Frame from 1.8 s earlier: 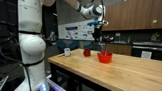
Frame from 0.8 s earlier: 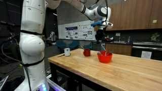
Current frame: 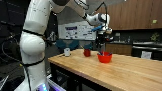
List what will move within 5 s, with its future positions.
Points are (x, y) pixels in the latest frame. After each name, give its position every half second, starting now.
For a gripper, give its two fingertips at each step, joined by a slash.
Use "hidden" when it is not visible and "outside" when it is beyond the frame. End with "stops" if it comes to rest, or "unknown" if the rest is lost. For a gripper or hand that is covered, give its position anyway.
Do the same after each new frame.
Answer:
green marker: (89, 51) (89, 51) (89, 51) (89, 51) (89, 51) (89, 51) (89, 49) (90, 47) (91, 44) (96, 44) (101, 43)
gripper: (98, 49)/(97, 49) (101, 47)/(96, 47) (97, 46)/(92, 45) (94, 47)/(89, 45) (92, 49)/(87, 46) (91, 49)/(87, 47) (90, 49)/(89, 49) (90, 48)/(89, 47) (91, 44)/(90, 44) (95, 39)/(94, 39) (101, 37)/(100, 37)

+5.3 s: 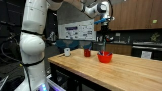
green marker: (105, 42) (107, 46) (107, 54) stops
gripper: (104, 38)/(103, 38) (106, 41)/(105, 41) (108, 44)/(106, 44) (108, 43)/(102, 43) (100, 44)/(94, 44) (94, 47)/(88, 46) (93, 47)/(87, 45) (92, 47)/(86, 46) (92, 48)/(86, 46) (92, 49)/(86, 47) (90, 49)/(88, 48)

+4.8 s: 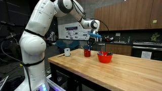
blue and white marker: (89, 51) (89, 50) (89, 47) (89, 44) (93, 41) (98, 40) (104, 42) (108, 43) (109, 48) (110, 52) (108, 53)
orange pen: (88, 51) (88, 50) (88, 48) (88, 45) (91, 42) (96, 41) (102, 43) (106, 44) (107, 48) (109, 52) (109, 52)
teal pen: (89, 50) (89, 49) (88, 46) (89, 44) (92, 41) (97, 40) (103, 42) (107, 43) (109, 45) (111, 48) (109, 53)
gripper: (91, 49)/(87, 48) (90, 48)/(89, 48) (90, 47)/(89, 47) (89, 43)/(88, 43) (91, 40)/(90, 40) (95, 37)/(94, 37) (102, 38)/(101, 38) (107, 39)/(105, 39) (110, 40)/(108, 40) (112, 43)/(111, 42) (113, 46)/(111, 46)

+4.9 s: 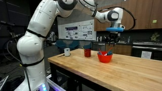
yellow pencil: (86, 51) (86, 51) (86, 51) (86, 51) (86, 51) (86, 51) (86, 51) (86, 50) (89, 48) (93, 43) (97, 39)
dark red mug: (88, 53) (88, 53) (88, 53) (88, 53) (88, 53) (88, 53) (88, 53) (87, 53) (88, 52) (89, 52) (91, 52)
gripper: (113, 46)/(111, 45) (113, 46)/(107, 45) (106, 43)/(98, 41) (98, 44)/(91, 41) (92, 45)/(86, 42) (88, 47)/(83, 44) (84, 49)/(81, 47) (82, 49)/(81, 48) (82, 47)/(82, 47) (87, 43)/(87, 42) (93, 37)/(93, 37)

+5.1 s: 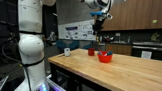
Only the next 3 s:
yellow pencil: (97, 39) (98, 43) (99, 47) (101, 50) (99, 52) (99, 53) (99, 53)
gripper: (93, 37)/(93, 37) (93, 36)/(92, 35) (94, 38)/(94, 38) (95, 43)/(95, 43) (97, 44)/(96, 44) (99, 43)/(95, 42) (100, 43)/(94, 41)

